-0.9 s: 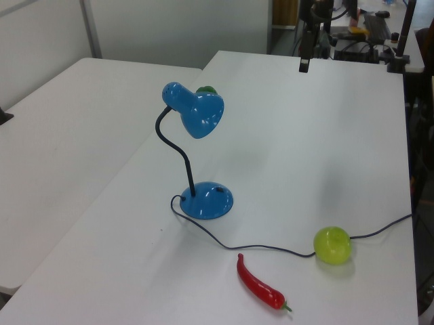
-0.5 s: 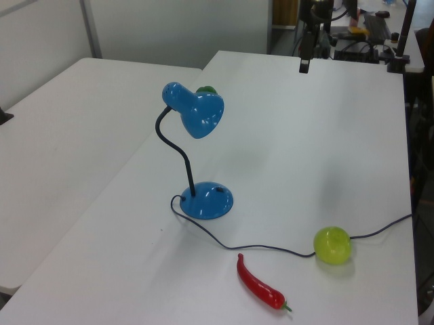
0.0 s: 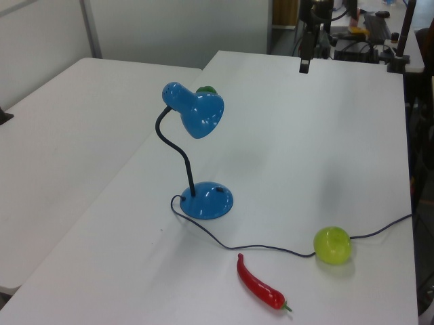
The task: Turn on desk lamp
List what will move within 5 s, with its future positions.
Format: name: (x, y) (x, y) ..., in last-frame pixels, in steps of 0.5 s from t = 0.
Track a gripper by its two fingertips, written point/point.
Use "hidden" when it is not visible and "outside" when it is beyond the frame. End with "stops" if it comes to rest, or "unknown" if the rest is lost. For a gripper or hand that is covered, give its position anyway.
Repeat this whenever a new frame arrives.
gripper: (309, 60)/(304, 72) (309, 59)/(304, 72) (307, 68)/(305, 72) (307, 75)/(307, 76) (308, 94)/(308, 94) (288, 121)/(288, 121) (265, 147)/(265, 147) (245, 166)/(245, 166) (233, 179)/(233, 179) (224, 182)/(224, 182) (217, 185)/(217, 185)

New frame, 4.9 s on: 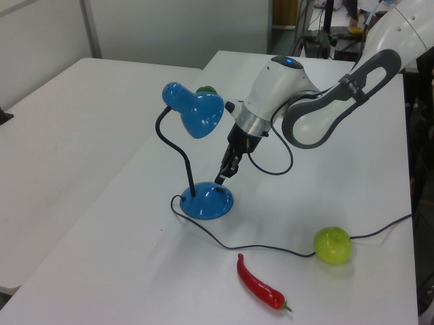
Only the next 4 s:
gripper: (218, 183)/(218, 183) (217, 187)/(217, 187) (215, 188)/(215, 189) (215, 190)/(215, 190) (221, 174)/(221, 174) (251, 164)/(251, 165) (287, 126)/(287, 139) (321, 73)/(317, 83) (321, 57)/(312, 67)

